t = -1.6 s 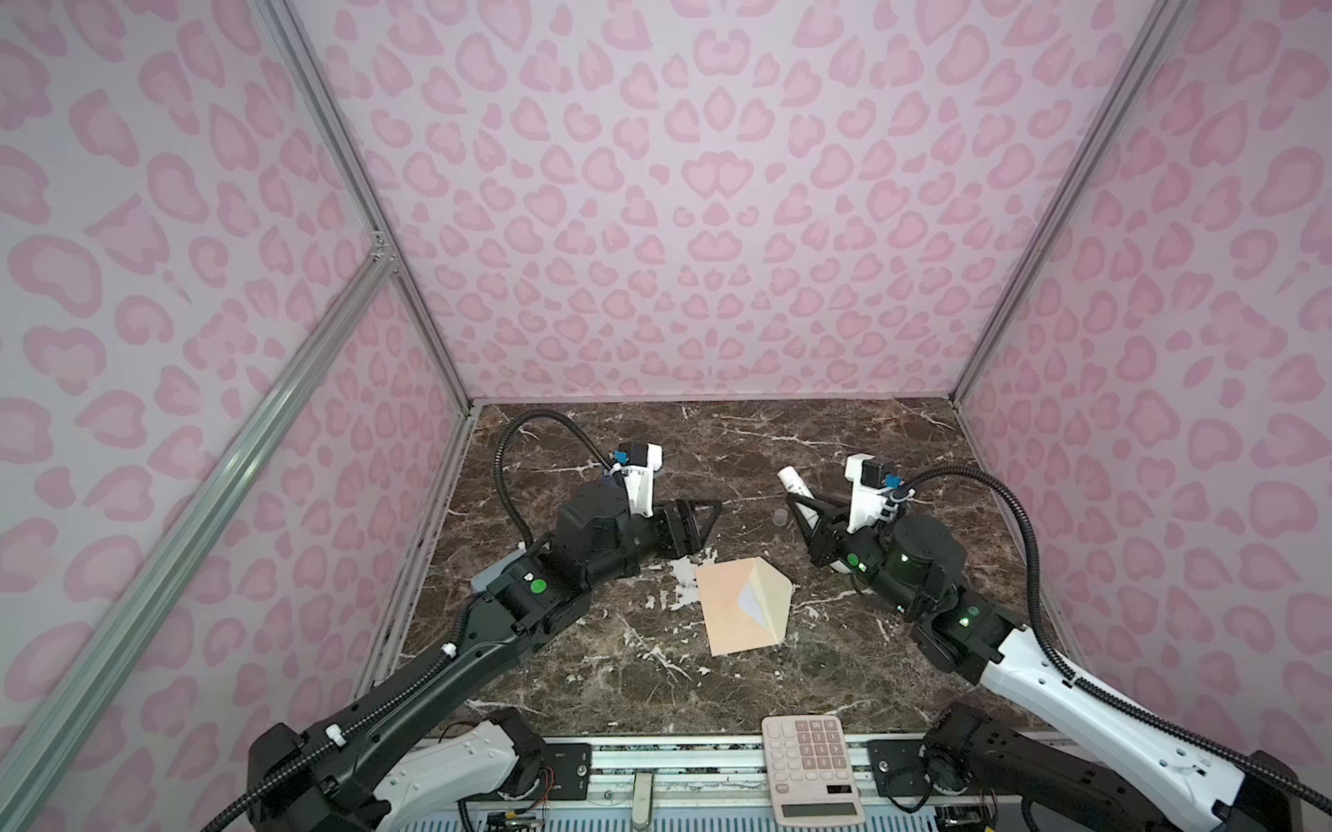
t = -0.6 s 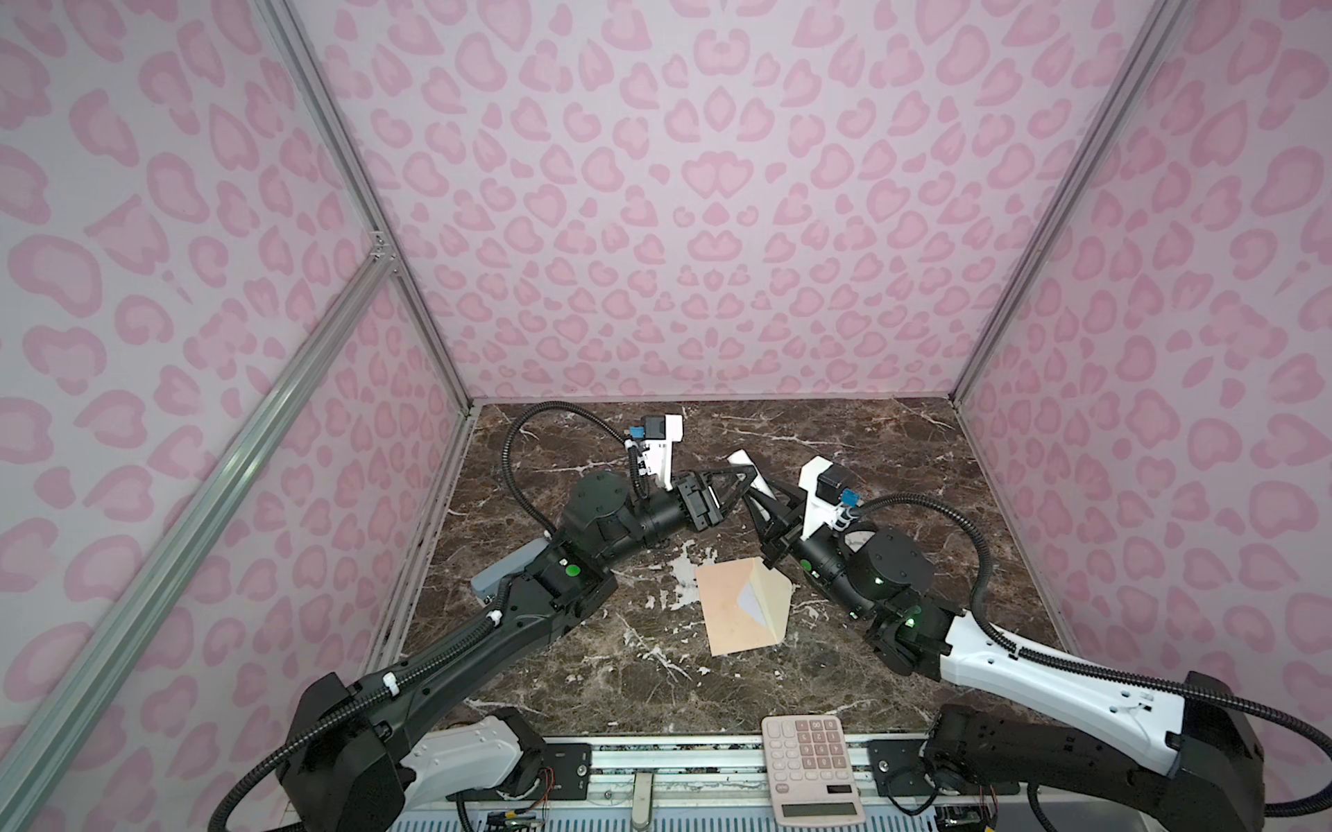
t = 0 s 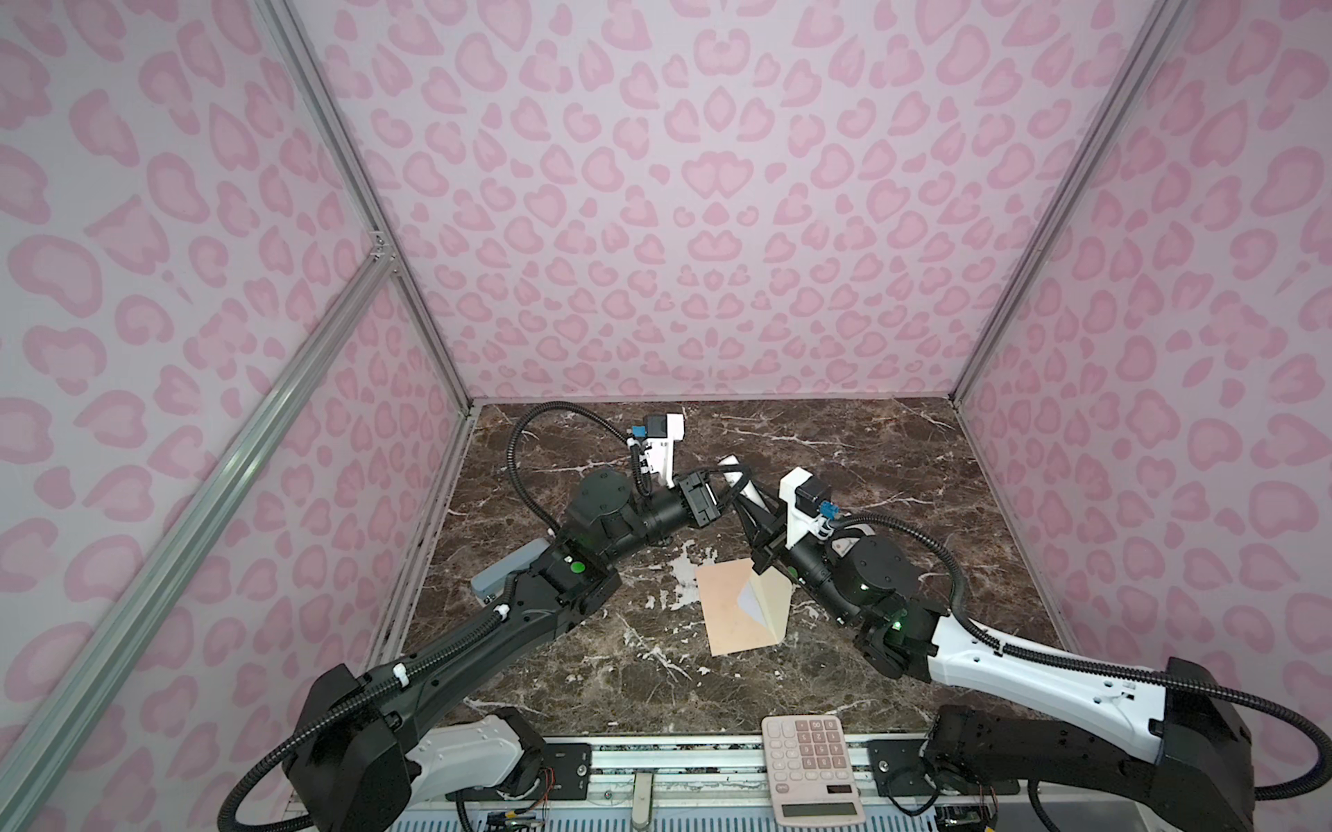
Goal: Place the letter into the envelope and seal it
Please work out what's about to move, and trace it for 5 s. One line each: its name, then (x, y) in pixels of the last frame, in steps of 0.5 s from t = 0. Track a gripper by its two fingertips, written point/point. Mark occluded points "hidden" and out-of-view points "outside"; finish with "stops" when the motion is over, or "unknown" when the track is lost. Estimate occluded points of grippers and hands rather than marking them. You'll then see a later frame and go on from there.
white glue stick: (741, 483) (735, 497) (730, 511) (730, 512) (736, 503) (734, 503) (726, 504) (698, 519) (696, 569) (699, 585) (703, 597)
robot's left gripper: (743, 472)/(748, 472) (731, 479)/(738, 480) (733, 497)/(741, 502) (733, 501)/(741, 506) (729, 505)/(745, 516) (737, 503)/(747, 511) (733, 501)/(739, 506) (701, 512)/(710, 515) (695, 568)/(704, 569) (702, 587)/(711, 586) (711, 596)/(720, 595)
robot's right gripper: (730, 490)/(741, 482) (721, 534)/(744, 508) (723, 539)/(739, 522) (721, 541)/(727, 535) (726, 529)/(732, 523) (722, 531)/(728, 525) (724, 536)/(741, 520) (796, 537)/(808, 533) (814, 557)/(815, 557) (802, 576)/(803, 577) (794, 584)/(796, 584)

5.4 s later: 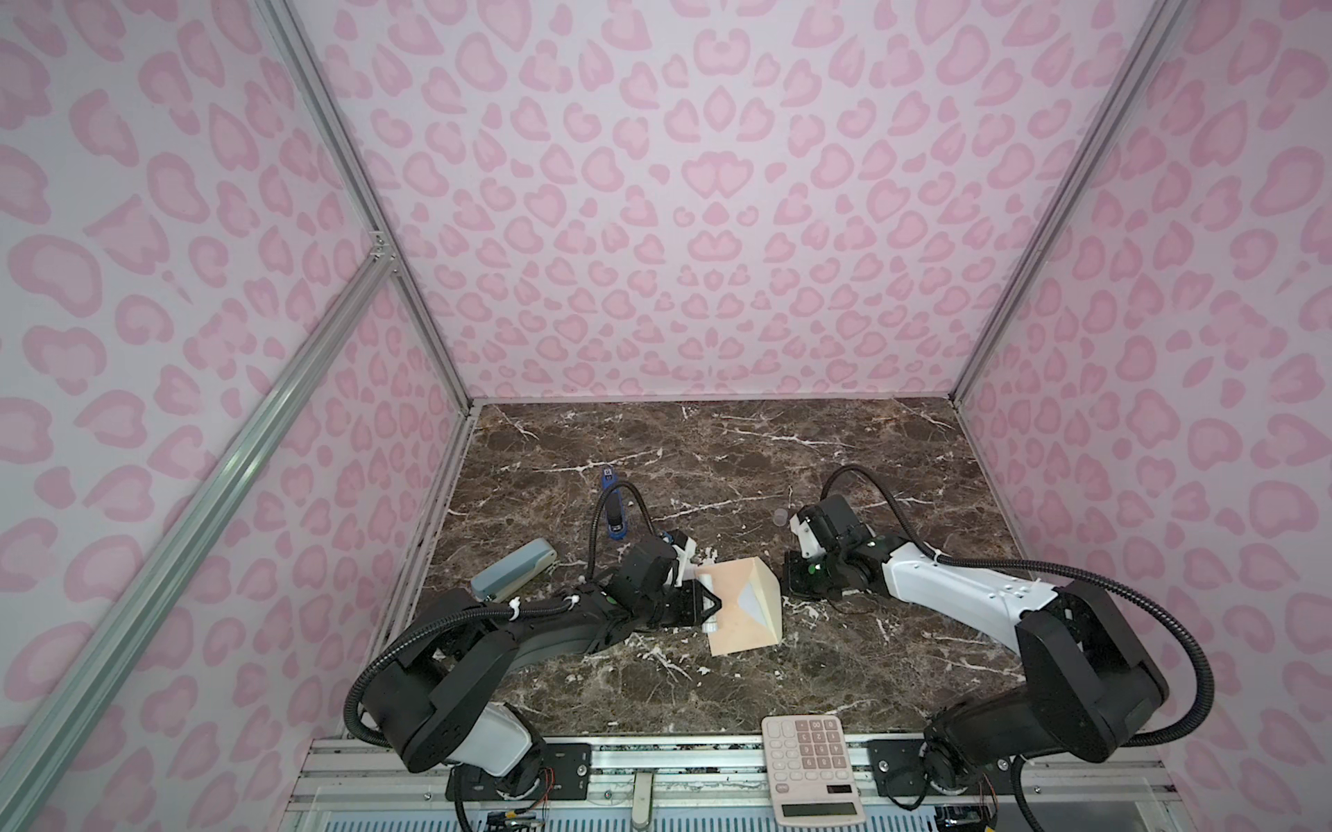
robot's right gripper: (777, 588)/(778, 588) (757, 589)/(758, 589) (749, 595)/(750, 595) (745, 596)/(746, 596) (741, 602)/(742, 602) stops

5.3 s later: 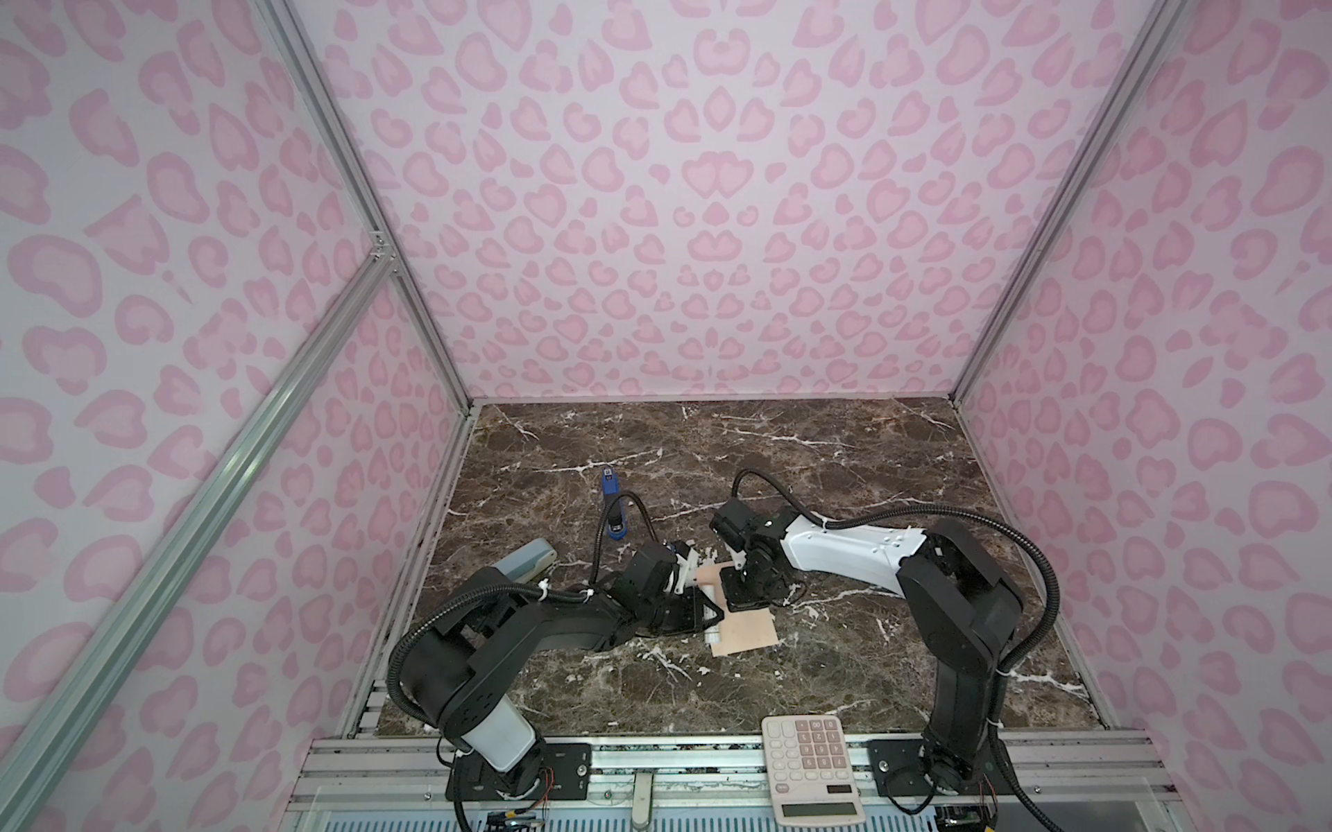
white glue stick: (710, 612) (710, 612) (710, 612) (710, 612) (710, 612) (710, 612) (710, 612) (710, 612) (710, 610) (710, 599) (707, 569)
robot's left gripper: (717, 615)/(724, 613) (717, 615)/(724, 614) (717, 616)/(724, 614) (717, 616)/(724, 615) (717, 616)/(724, 614) (717, 616)/(725, 614) (716, 617)/(724, 615) (716, 617)/(724, 616) (716, 616)/(724, 615) (716, 604)/(724, 603) (713, 573)/(722, 573)
robot's right gripper: (742, 607)/(743, 607) (741, 609)/(742, 609) (740, 611)/(743, 610) (736, 612)/(743, 611) (740, 609)/(741, 609) (739, 610)/(742, 609) (734, 611)/(743, 609) (733, 597)/(753, 593) (745, 594)/(763, 593) (745, 582)/(763, 582) (759, 559)/(776, 558)

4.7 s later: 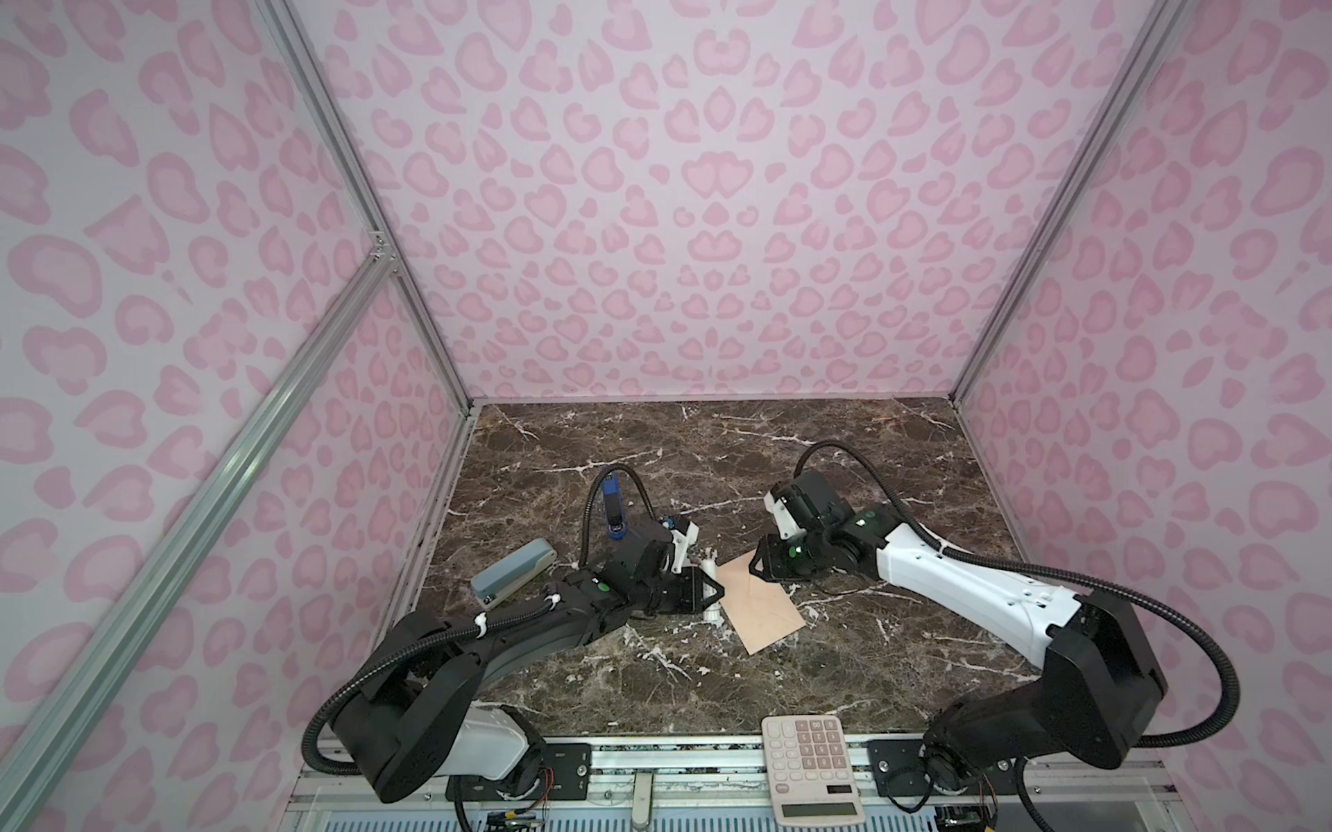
white glue stick: (710, 591) (706, 550) (708, 503) (720, 514) (720, 521) (720, 524) (712, 514) (697, 497) (700, 501) (708, 512) (716, 521)
robot's left gripper: (716, 590)/(724, 589) (711, 546)/(720, 546) (713, 500)/(720, 505) (727, 511)/(732, 520) (728, 521)/(732, 530) (728, 523)/(732, 532) (717, 511)/(723, 518) (704, 494)/(713, 499) (696, 488)/(704, 492) (710, 503)/(715, 510) (726, 522)/(728, 532)
robot's right gripper: (751, 569)/(768, 569) (761, 557)/(778, 555) (733, 570)/(746, 552) (719, 566)/(730, 543) (712, 562)/(719, 540) (712, 552)/(716, 542) (706, 541)/(712, 532) (693, 522)/(705, 515) (688, 534)/(712, 519) (725, 558)/(739, 538) (718, 565)/(727, 542)

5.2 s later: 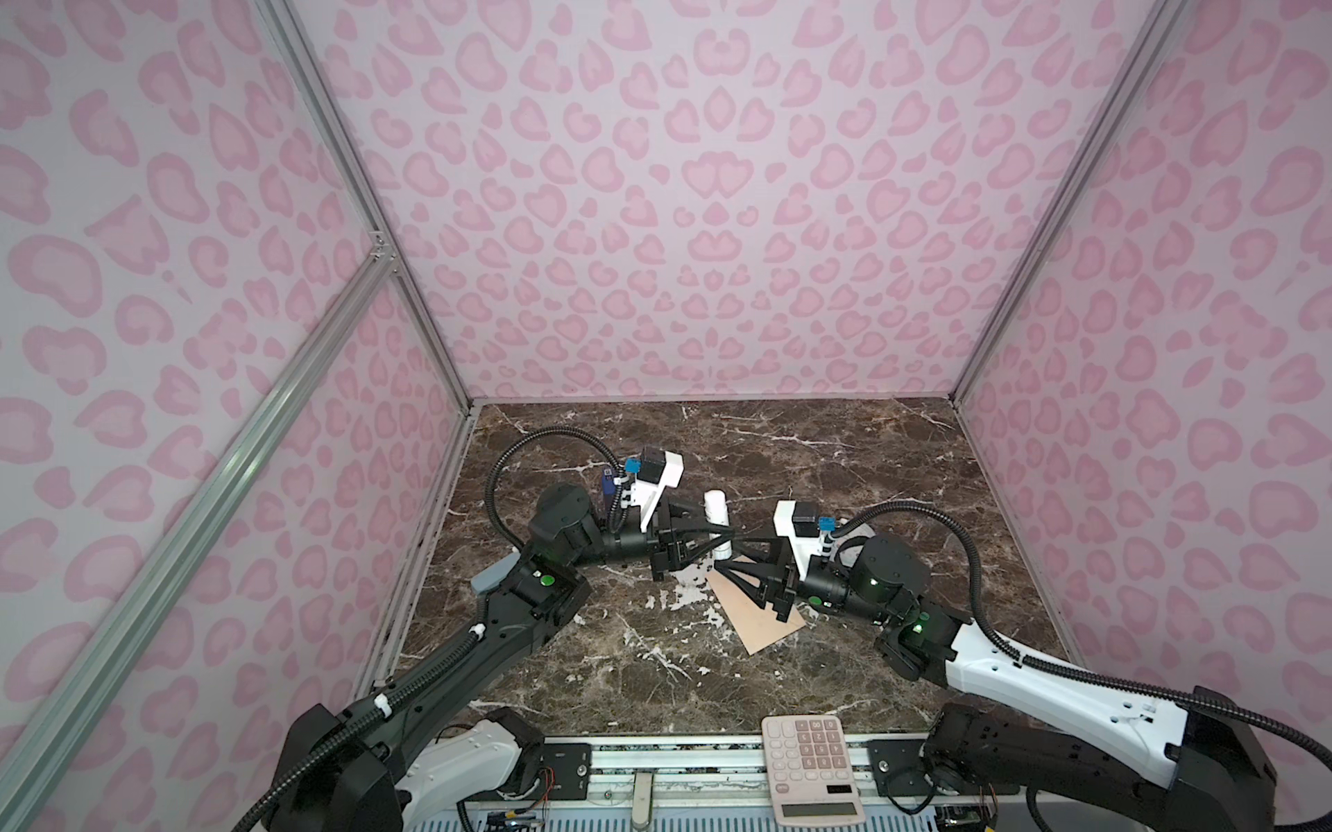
white glue stick: (718, 524) (720, 526) (716, 516) (714, 491) (705, 487) (693, 491) (721, 513) (726, 518) (726, 518) (731, 505) (735, 498)
robot's left gripper: (727, 524)/(729, 535) (728, 526)/(730, 537) (724, 515)/(728, 526) (724, 487)/(732, 493) (719, 484)/(727, 490) (699, 486)/(706, 493) (732, 515)/(735, 524) (736, 520)/(738, 529) (737, 519)/(739, 529) (743, 505)/(747, 515) (742, 492)/(750, 499)
robot's right gripper: (716, 562)/(724, 540) (712, 558)/(717, 542) (711, 542)/(717, 530) (707, 514)/(721, 507) (702, 519)/(728, 507) (731, 536)/(749, 518) (721, 560)/(730, 537) (718, 555)/(724, 538) (718, 549)/(722, 537) (717, 532)/(727, 522) (726, 519)/(740, 513)

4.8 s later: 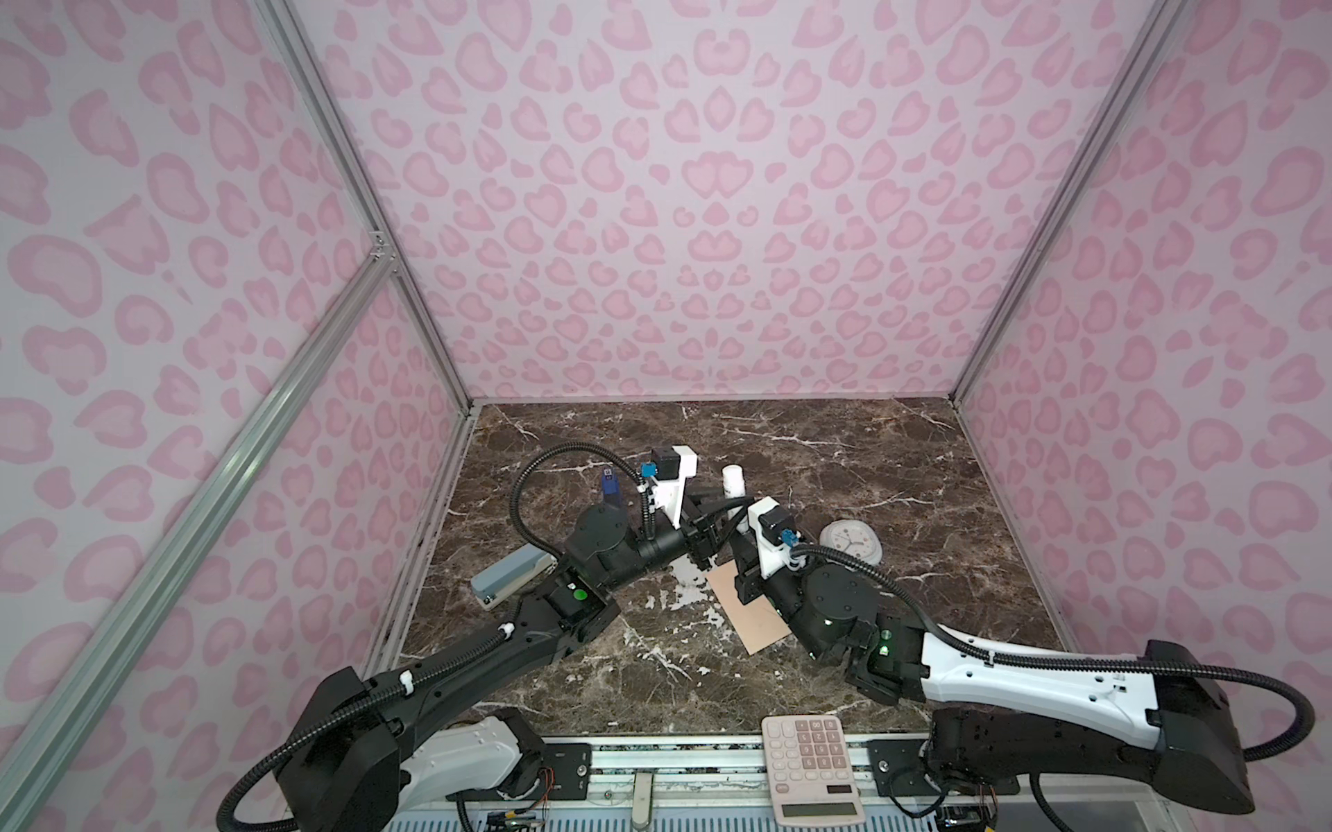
robot's left gripper: (744, 496)/(751, 503) (739, 494)/(747, 501) (705, 480)/(713, 486) (722, 500)/(726, 508) (730, 508)/(733, 517) (732, 510)/(734, 519) (733, 502)/(737, 511) (736, 491)/(743, 498) (715, 485)/(722, 491) (724, 501)/(729, 511) (735, 516)/(738, 526)
robot's right gripper: (723, 521)/(736, 513) (726, 525)/(743, 518) (749, 541)/(767, 525) (735, 555)/(745, 536) (717, 550)/(724, 531) (716, 544)/(721, 530) (717, 532)/(724, 523) (722, 521)/(735, 515) (726, 527)/(752, 511) (726, 543)/(740, 522) (712, 551)/(720, 532)

